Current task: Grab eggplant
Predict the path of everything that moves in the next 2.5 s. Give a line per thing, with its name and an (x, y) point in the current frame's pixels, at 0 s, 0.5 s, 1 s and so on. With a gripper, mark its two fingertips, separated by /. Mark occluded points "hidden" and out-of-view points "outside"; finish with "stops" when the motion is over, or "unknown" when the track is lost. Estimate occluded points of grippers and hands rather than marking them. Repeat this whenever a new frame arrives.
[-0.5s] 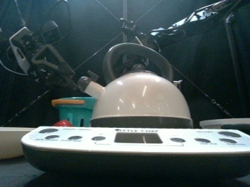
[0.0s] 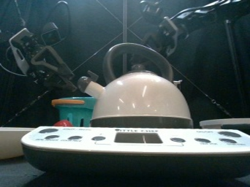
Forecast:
gray pan with dark handle: (230, 128) (230, 128) (230, 128) (231, 128) (233, 128) (236, 128)
right gripper: (127, 72)/(132, 74) (187, 94)/(191, 95) (216, 115)/(226, 117) (223, 127)/(238, 128) (225, 130)/(240, 131) (225, 130)/(238, 132)

